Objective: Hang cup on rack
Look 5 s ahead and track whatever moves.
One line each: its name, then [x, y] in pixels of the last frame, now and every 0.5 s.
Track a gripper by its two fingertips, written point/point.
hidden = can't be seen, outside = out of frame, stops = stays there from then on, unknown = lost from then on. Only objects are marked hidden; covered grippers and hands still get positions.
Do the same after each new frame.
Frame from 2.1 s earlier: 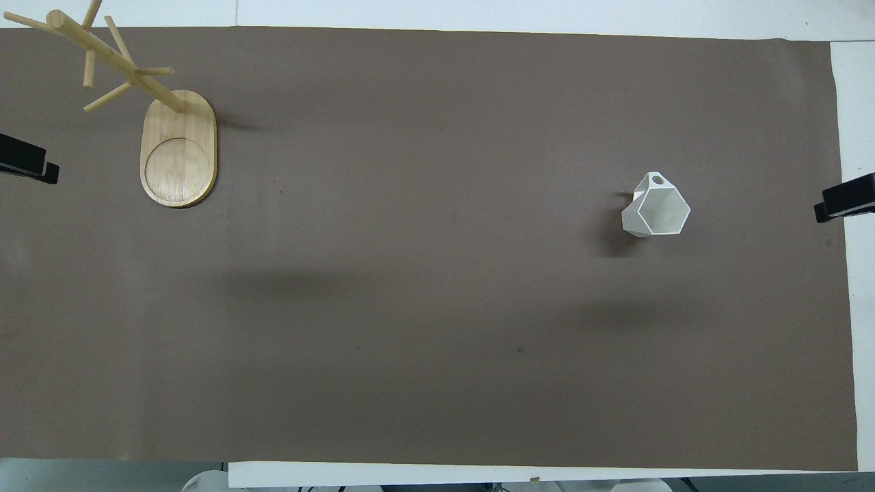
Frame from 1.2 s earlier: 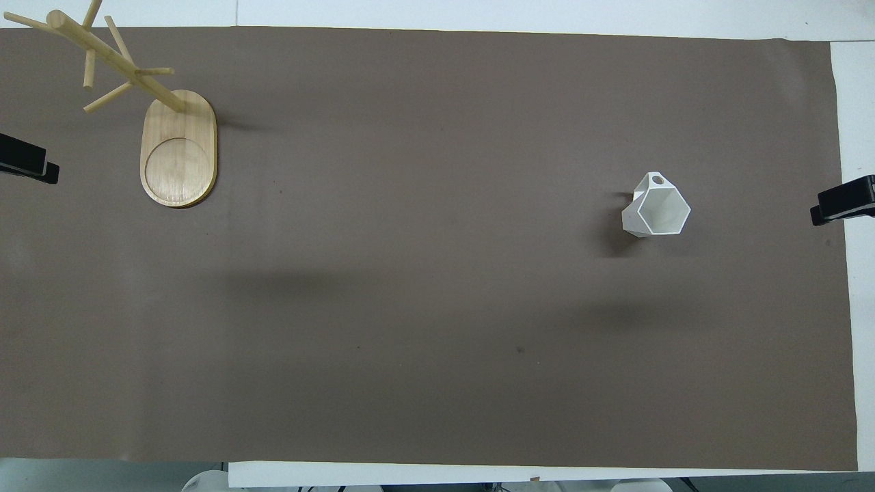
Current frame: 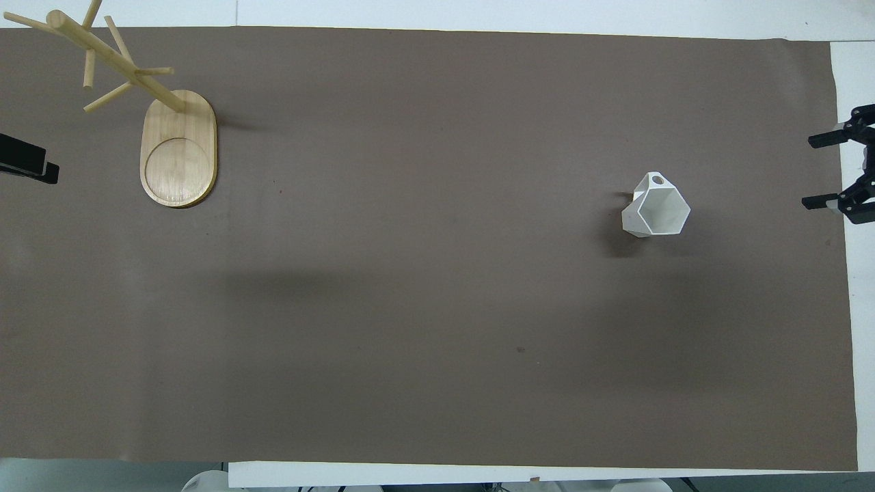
white hexagonal cup: [656, 206] [656, 206] [656, 206] [656, 206] [656, 206] [656, 206] [654, 206] [654, 206] [653, 207] [641, 200] [585, 161]
robot's right gripper: [810, 143]/[804, 200] [756, 161]/[763, 214] [704, 179]/[711, 229] [686, 184]/[691, 232] [667, 186]/[673, 234] [658, 184]/[664, 232] [646, 187]/[653, 235] [643, 191]/[650, 239] [628, 196]/[636, 244] [624, 198]/[630, 236] [559, 147]/[563, 189]

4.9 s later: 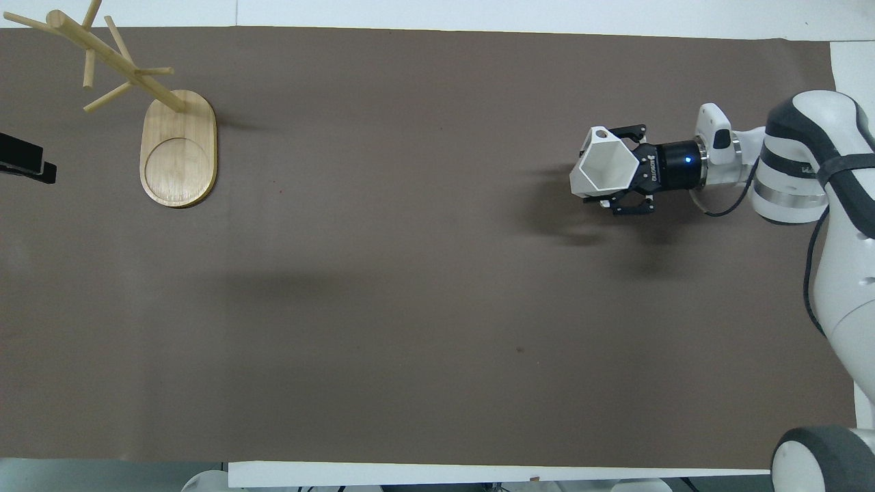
white hexagonal cup: [603, 164] [456, 140] [387, 152] [365, 164] [369, 162] [369, 160] [317, 117] [257, 95] [224, 98] [209, 100] [200, 93]
robot's left gripper: [45, 173]/outside [141, 156]/[67, 169] [281, 148]/[222, 179] [339, 148]/[287, 183] [364, 178]/[329, 198] [349, 182]/[346, 184] [304, 141]/[301, 143] [239, 110]/[237, 113] [218, 125]/[217, 129] [205, 127]/[204, 131] [195, 119]/[195, 123]
robot's right gripper: [574, 155]/[578, 196] [437, 133]/[435, 176] [370, 147]/[363, 190] [359, 156]/[353, 199] [361, 155]/[354, 198] [361, 155]/[354, 197] [374, 137]/[363, 191] [478, 134]/[473, 191] [659, 153]/[660, 206] [775, 150]/[770, 207] outside/[861, 212]

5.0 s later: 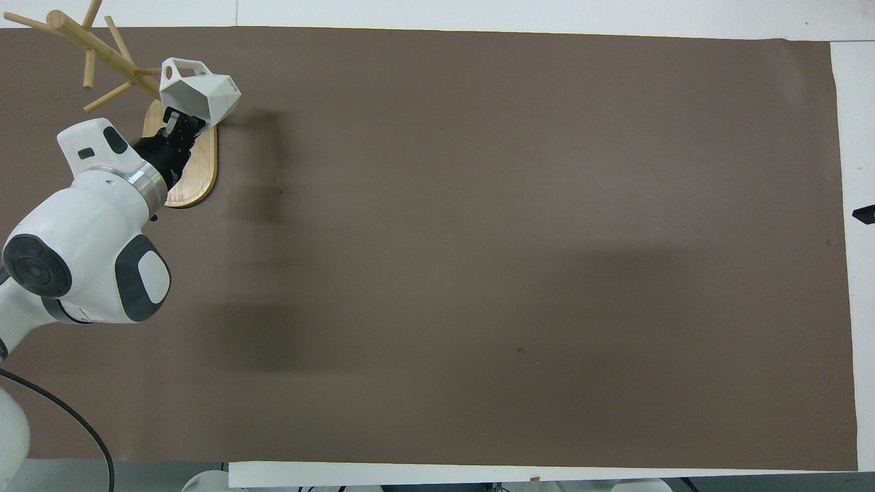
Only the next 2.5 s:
white hexagonal cup: [200, 93] [186, 95] [179, 85] [172, 94] stops
robot's left gripper: [195, 119]/[194, 123] [181, 120]/[181, 124] [179, 107]/[175, 132] [121, 113]/[93, 166] [46, 167]/outside [60, 181]/outside
robot's right gripper: outside/[861, 213] outside/[833, 221] outside/[825, 216] outside/[839, 244] outside/[829, 246] outside/[828, 245]

